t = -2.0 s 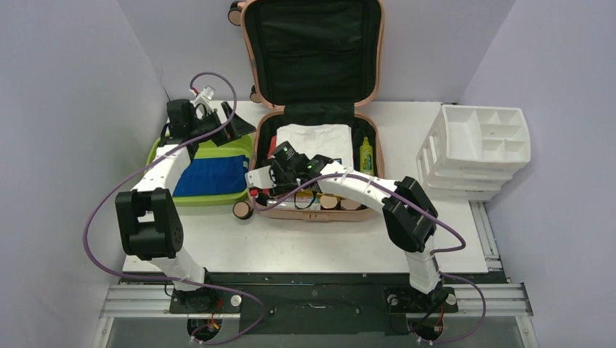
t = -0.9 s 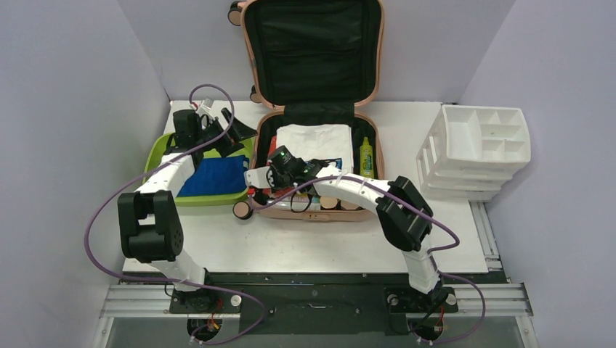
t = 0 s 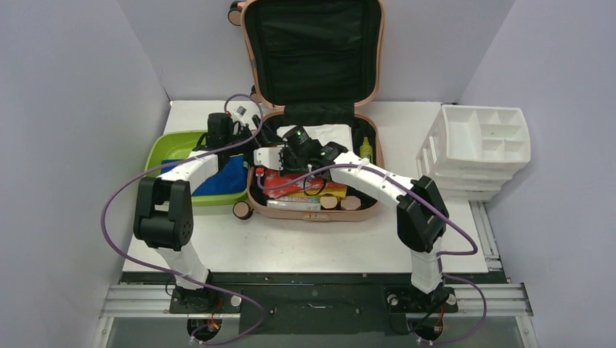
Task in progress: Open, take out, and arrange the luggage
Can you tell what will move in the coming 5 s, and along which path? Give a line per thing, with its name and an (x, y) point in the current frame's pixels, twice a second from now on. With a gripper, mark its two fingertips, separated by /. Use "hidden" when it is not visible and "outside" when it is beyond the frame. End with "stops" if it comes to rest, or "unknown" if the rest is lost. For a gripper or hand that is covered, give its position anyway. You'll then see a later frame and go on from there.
white cloth with blue daisy print: (314, 152) (314, 152) (314, 152) (312, 154) (303, 153) (269, 152) (238, 149) (219, 159) (205, 170) (203, 170) (200, 171)
robot's left gripper: (273, 156)/(286, 141) (286, 156)/(299, 143) (291, 158)/(294, 155) (291, 157)/(292, 156) (282, 148)/(284, 147) (244, 144)/(245, 143) (211, 148)/(213, 147) (192, 163)/(193, 162) (180, 167)/(181, 167) (163, 165)/(191, 165) (166, 134)/(197, 134)
robot's right gripper: (291, 162)/(290, 159) (291, 163)/(291, 160) (292, 177)/(292, 154) (335, 164)/(344, 133) (357, 182)/(370, 155) stops

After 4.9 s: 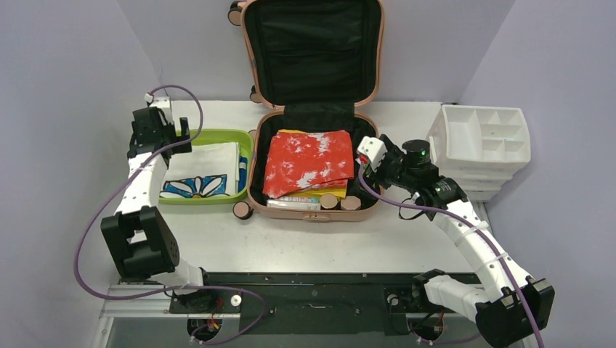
robot's left gripper: (154, 146)/(185, 144) (242, 117)/(267, 123) (271, 153)/(295, 154) (268, 156)/(294, 157) (275, 160)/(291, 161) (281, 157)/(282, 157) (287, 153)/(289, 153) (292, 151)/(294, 150) (292, 149)/(293, 149) (292, 148)/(293, 147) (284, 150)/(301, 139)
robot's right gripper: (357, 181)/(373, 154) (338, 178)/(346, 147) (340, 180)/(347, 150) (341, 179)/(349, 149) (340, 183)/(347, 152) (324, 203)/(319, 172) (285, 203)/(278, 174) (272, 196)/(268, 167) (271, 192)/(270, 164) (275, 182)/(275, 166) (280, 178)/(280, 171)

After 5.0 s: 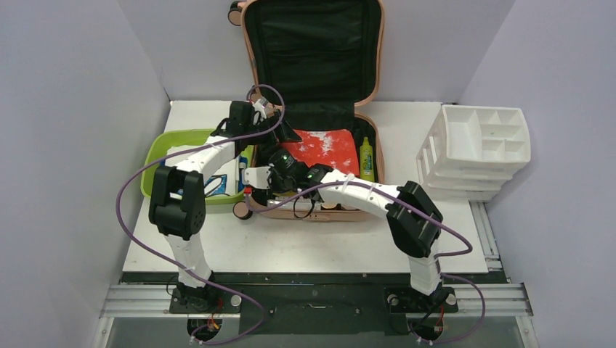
red and white tie-dye cloth: (316, 159) (319, 154) (320, 154) (321, 155) (301, 151) (279, 147) (247, 147) (221, 153) (205, 161) (203, 162) (199, 162)
robot's left gripper: (284, 150)/(301, 139) (274, 143)/(292, 132) (288, 157)/(307, 147) (298, 163)/(305, 159) (296, 155)/(298, 154) (265, 139)/(267, 139) (226, 140)/(228, 139) (201, 152)/(203, 151) (180, 158)/(183, 157) (180, 155)/(183, 155) (153, 147)/(182, 150)
robot's right gripper: (280, 178)/(280, 171) (289, 171)/(289, 165) (290, 174)/(290, 167) (292, 184)/(291, 157) (341, 166)/(351, 136) (347, 180)/(359, 153) stops

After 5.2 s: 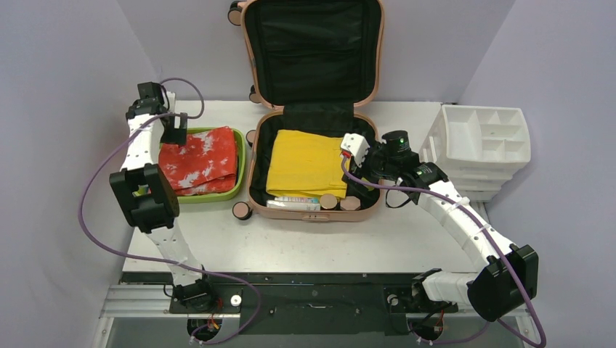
robot's left gripper: (149, 143)/(179, 146) (171, 156)/(186, 159) (163, 183)/(166, 184) (152, 188)/(172, 190) (205, 151)/(228, 163) (226, 169)/(239, 174) (237, 175)/(246, 180) (224, 133)/(249, 144) (273, 151)/(294, 156) (270, 151)/(295, 154) (272, 159)/(297, 162)
robot's right gripper: (347, 181)/(359, 154) (347, 182)/(359, 155) (346, 182)/(358, 155) (346, 183)/(358, 155) (353, 179)/(366, 151) (357, 177)/(371, 149) (357, 177)/(372, 150) (353, 176)/(364, 148) (340, 162)/(346, 133) (354, 171)/(360, 142) (357, 179)/(362, 150)

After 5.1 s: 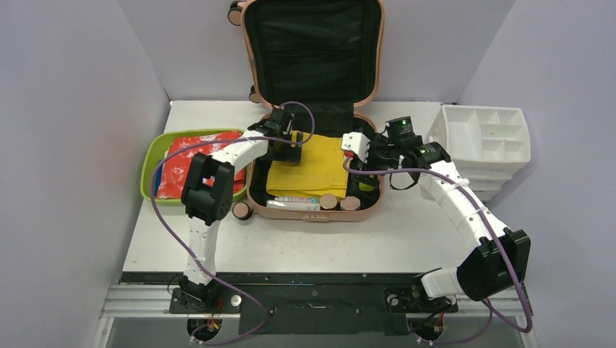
yellow folded cloth: (309, 164) (309, 164) (309, 164) (309, 163) (301, 158) (270, 150) (266, 152) (262, 151) (258, 151) (249, 152) (230, 154)
robot's left gripper: (275, 161)/(298, 163) (277, 160)/(296, 160) (282, 159)/(297, 156) (286, 157)/(287, 157) (282, 146)/(283, 145) (241, 134)/(243, 133) (220, 138)/(240, 130) (233, 146)/(247, 138) (243, 145)/(245, 144) (224, 133)/(227, 131) (203, 150)/(206, 149)
robot's right gripper: (357, 178)/(362, 149) (343, 183)/(344, 154) (308, 187)/(305, 159) (320, 177)/(320, 149) (351, 174)/(356, 144) (353, 182)/(359, 152) (353, 186)/(360, 156) stops

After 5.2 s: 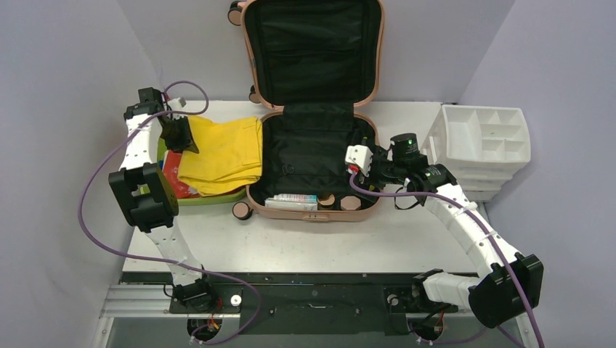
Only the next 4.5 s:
yellow folded cloth: (220, 155) (202, 158) (199, 158) (195, 159) stops
robot's left gripper: (193, 152)/(196, 151) (172, 153)/(175, 152) (168, 147)/(171, 146) (164, 149)/(168, 149) (138, 145)/(169, 143) (197, 137)/(214, 141) (211, 154)/(219, 156) (204, 140)/(231, 149) (219, 143)/(245, 158) (219, 153)/(244, 168)
robot's right gripper: (352, 190)/(358, 160) (351, 191)/(357, 160) (350, 191)/(356, 161) (349, 192)/(354, 161) (349, 193)/(354, 162) (351, 194)/(356, 163) (360, 192)/(365, 160) (374, 169)/(393, 141) (441, 181)/(477, 169) (473, 175)/(506, 171)

